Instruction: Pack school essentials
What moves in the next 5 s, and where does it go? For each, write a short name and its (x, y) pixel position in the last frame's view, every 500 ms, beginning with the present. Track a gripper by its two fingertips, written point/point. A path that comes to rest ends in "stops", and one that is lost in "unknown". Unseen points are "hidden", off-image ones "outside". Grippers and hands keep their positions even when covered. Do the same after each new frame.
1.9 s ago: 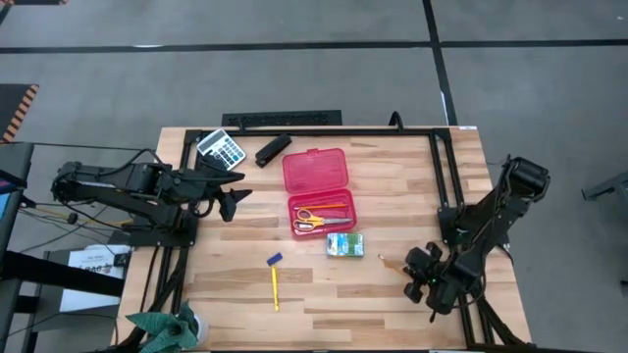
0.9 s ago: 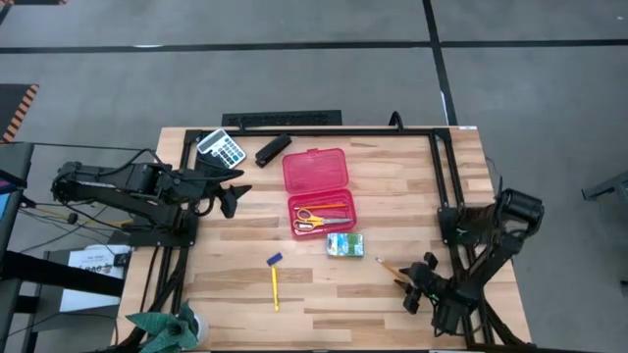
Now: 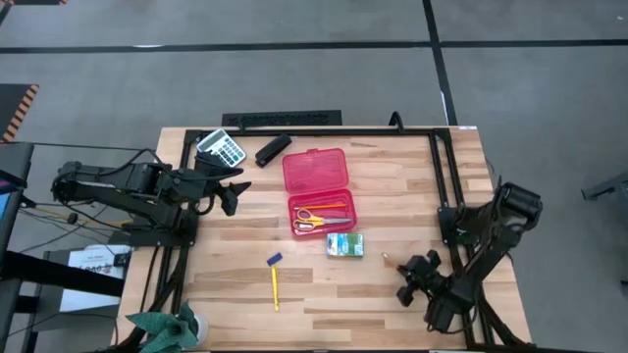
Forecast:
orange pencil: (398, 268) (375, 232) (340, 210) (321, 206) (317, 206) (317, 207) (320, 209) (323, 211) stops
yellow pen: (275, 288) (275, 288) (275, 288) (275, 288) (275, 288) (275, 288) (275, 288) (275, 288) (275, 291) (278, 306) (280, 321)
blue eraser: (275, 259) (275, 259) (275, 259) (275, 259) (275, 259) (275, 259) (275, 259) (275, 259) (276, 261) (283, 272) (290, 283)
robot's left gripper: (242, 171)/(251, 183) (242, 171)/(251, 183) (242, 170)/(251, 183) (242, 171)/(250, 183) (242, 170)/(250, 183) (242, 170)/(250, 183) (246, 190)/(250, 204) (238, 212)/(241, 225) (257, 235)/(258, 237) (273, 255)/(273, 255) (306, 275)/(306, 275)
robot's right gripper: (396, 266)/(396, 266) (378, 232)/(378, 232) (335, 208)/(335, 207) (314, 208)/(314, 207) (308, 205)/(308, 204) (308, 205)/(308, 202) (300, 221)/(300, 213) (296, 258)/(298, 250) (312, 294)/(314, 287) (322, 304)/(325, 297) (323, 306)/(326, 299)

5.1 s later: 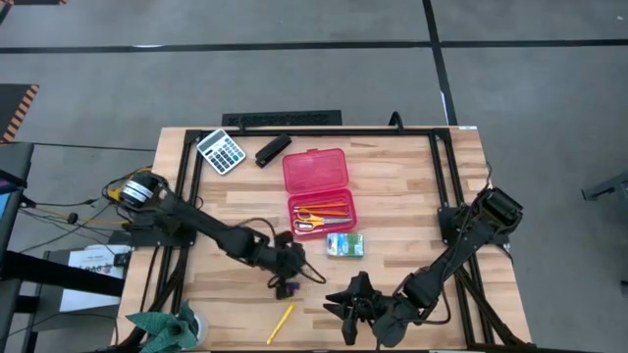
yellow pen: (281, 324) (281, 324) (286, 329) (316, 316) (329, 298) (329, 294) (330, 289) (332, 285) (317, 245) (315, 212) (322, 203)
robot's left gripper: (299, 273)/(299, 273) (262, 301)/(262, 303) (278, 335)/(278, 335) (315, 298)/(315, 298) (317, 282)/(317, 282) (290, 265)/(290, 265) (283, 264)/(283, 264) (273, 250)/(273, 250) (261, 247)/(261, 247) (255, 233)/(255, 233) (254, 213)/(254, 213)
robot's right gripper: (323, 305)/(326, 298) (326, 306)/(329, 298) (337, 317)/(337, 308) (343, 325)/(342, 315) (344, 299)/(348, 289) (321, 295)/(328, 286) (331, 289)/(335, 285) (329, 283)/(329, 282) (318, 246)/(318, 244) (315, 213)/(315, 211) (320, 204)/(320, 203)

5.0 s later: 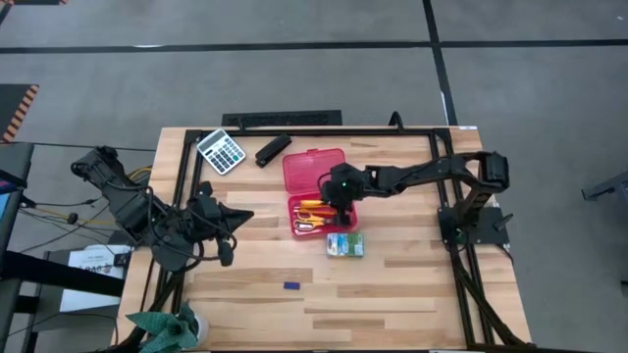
robot's left gripper: (254, 213)/(254, 213) (255, 207)/(255, 207) (255, 209)/(255, 209) (255, 222)/(255, 222) (249, 221)/(250, 226) (245, 226)/(247, 232) (243, 235)/(244, 242) (242, 237)/(242, 244) (242, 237)/(242, 244) (243, 232)/(244, 239) (224, 239)/(223, 247)
robot's right gripper: (320, 204)/(320, 203) (319, 207)/(319, 204) (318, 204)/(318, 199) (331, 215)/(330, 204) (346, 245)/(346, 231) (327, 264)/(329, 249) (328, 263)/(331, 249) (336, 253)/(339, 243) (340, 253)/(341, 253) (334, 246)/(335, 244) (338, 250)/(346, 237)

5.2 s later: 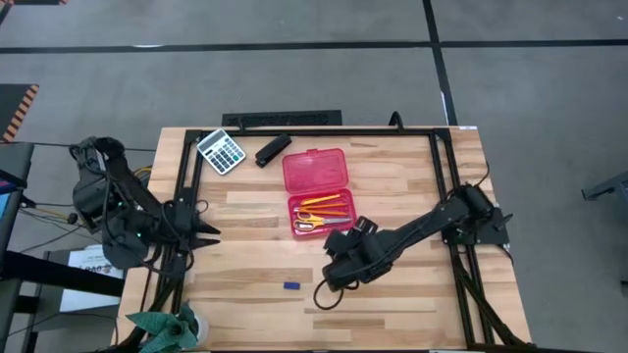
robot's left gripper: (221, 234)/(220, 241) (218, 232)/(217, 239) (218, 226)/(218, 234) (217, 223)/(217, 230) (216, 220)/(217, 228) (216, 220)/(217, 227) (216, 220)/(217, 227) (216, 220)/(217, 227) (216, 219)/(217, 226) (223, 217)/(225, 223) (218, 210)/(217, 215)
robot's right gripper: (339, 252)/(347, 238) (338, 255)/(345, 242) (346, 250)/(354, 237) (337, 261)/(344, 246) (339, 267)/(344, 251) (343, 263)/(348, 247) (343, 255)/(348, 240) (348, 245)/(350, 241) (346, 252)/(346, 252) (339, 271)/(344, 269) (325, 276)/(335, 279)

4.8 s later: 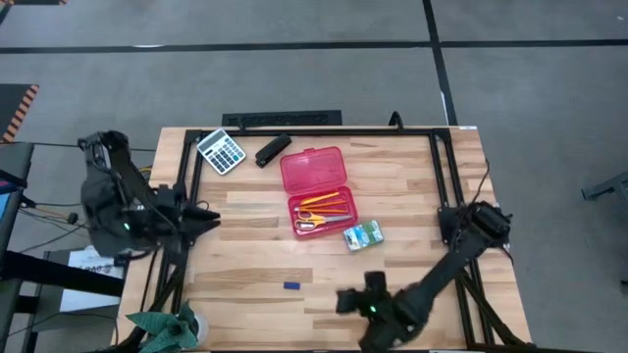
robot's left gripper: (221, 217)/(221, 223) (218, 209)/(218, 215) (232, 223)/(232, 229) (298, 228)/(298, 231) (331, 245)/(333, 245) (336, 250)/(342, 250) (332, 247)/(343, 246) (332, 243)/(343, 240) (334, 242)/(343, 240) (333, 250)/(341, 250) (337, 245)/(346, 244)
robot's right gripper: (335, 287)/(347, 287) (327, 261)/(337, 265) (357, 242)/(371, 244) (387, 222)/(402, 220) (392, 230)/(405, 228) (389, 233)/(401, 230) (380, 237)/(392, 233) (375, 241)/(387, 236) (372, 247)/(383, 240) stops

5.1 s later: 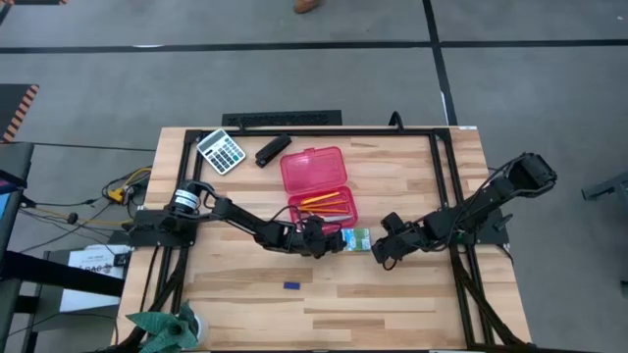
green and blue crayon box: (353, 239) (353, 241) (349, 248) (345, 255) (343, 260) (345, 262) (348, 262) (347, 255) (343, 233) (339, 211) (341, 214)
robot's left gripper: (337, 246)/(346, 245) (342, 250)/(342, 250) (346, 261)/(346, 261) (334, 265)/(334, 265) (332, 264)/(332, 264) (333, 262)/(333, 262) (337, 261)/(337, 261) (333, 257)/(335, 264) (313, 225)/(318, 239) (306, 222)/(311, 235) (306, 214)/(313, 227)
robot's right gripper: (370, 247)/(380, 240) (370, 248)/(380, 241) (379, 257)/(386, 248) (369, 257)/(368, 239) (347, 261)/(343, 240) (343, 266)/(339, 249) (343, 258)/(343, 257) (342, 249)/(342, 249) (339, 204)/(339, 204) (335, 202)/(335, 202) (341, 203)/(341, 200)

